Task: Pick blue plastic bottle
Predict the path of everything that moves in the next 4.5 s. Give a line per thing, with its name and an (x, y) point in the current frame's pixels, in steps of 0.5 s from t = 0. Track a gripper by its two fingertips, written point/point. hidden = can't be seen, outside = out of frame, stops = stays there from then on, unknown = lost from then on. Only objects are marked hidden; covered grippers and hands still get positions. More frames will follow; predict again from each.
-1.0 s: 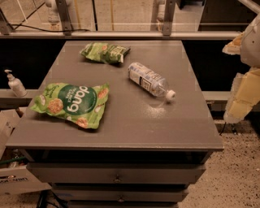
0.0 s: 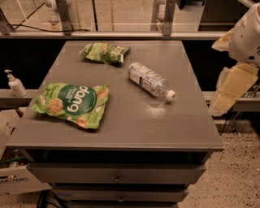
clear plastic bottle with blue label: (150, 81) (150, 81) (150, 81) (150, 81) (150, 81) (150, 81) (150, 81) (152, 80) (157, 75) (162, 71)
robot gripper: (214, 113)/(213, 46) (186, 105)/(192, 45) (160, 100)/(171, 48) (148, 99)/(160, 53) (138, 101)/(152, 58) (135, 104)/(150, 65) (139, 103)/(154, 69) (145, 97)/(158, 72) (153, 87)/(161, 73) (160, 82)/(167, 68)

